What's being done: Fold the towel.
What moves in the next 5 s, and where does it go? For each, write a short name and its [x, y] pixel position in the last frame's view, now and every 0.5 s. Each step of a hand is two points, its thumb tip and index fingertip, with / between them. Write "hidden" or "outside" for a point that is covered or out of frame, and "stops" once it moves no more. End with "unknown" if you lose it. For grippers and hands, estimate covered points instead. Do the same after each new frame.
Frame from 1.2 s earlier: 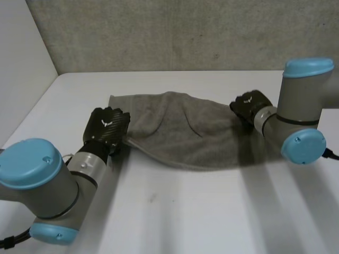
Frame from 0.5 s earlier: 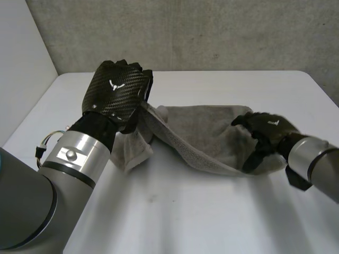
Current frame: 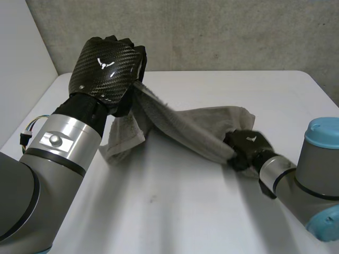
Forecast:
gray towel: [181, 130] [206, 157] [192, 69] [188, 83] [189, 131] [189, 131] [189, 130] [184, 121] [177, 111] [172, 104] [172, 113]
left robot hand: [136, 84]/[142, 70] [131, 157]/[136, 145] outside outside [116, 142]/[120, 131] [116, 143]/[120, 133] [116, 145]/[121, 135] [98, 119]/[103, 108] [75, 86]/[81, 74] [60, 65]/[66, 54] [75, 94]/[81, 83]
right robot hand: [231, 160]/[226, 144] [262, 169]/[250, 156] outside outside [255, 169]/[243, 138] [266, 179]/[257, 153] [269, 166]/[266, 151] [290, 131]/[286, 120] [316, 92]/[310, 81] [330, 67]/[322, 57] [301, 97]/[292, 87]

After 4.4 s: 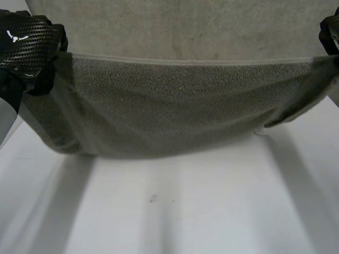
gray towel: [172, 103] [172, 112] [172, 120] [173, 129] [180, 139] [186, 149] [185, 147] [184, 145] [186, 145] [211, 147] [219, 151]
left robot hand: [57, 60]/[64, 48] [72, 88]/[78, 77] [88, 117]/[92, 107] [101, 138]/[105, 128] [104, 129]/[108, 119] [106, 120]/[111, 109] [104, 121]/[114, 88] [103, 125]/[116, 75] [107, 141]/[117, 89] [109, 152]/[117, 98] [109, 153]/[117, 99]
right robot hand: [336, 61]/[328, 51] [307, 91]/[298, 81] [278, 122]/[267, 111] [255, 143]/[243, 133] [256, 130]/[247, 121] [258, 117]/[250, 109] [265, 119]/[255, 92] [273, 123]/[262, 85] [284, 140]/[277, 119] [309, 136]/[304, 121] [248, 114]/[239, 98]

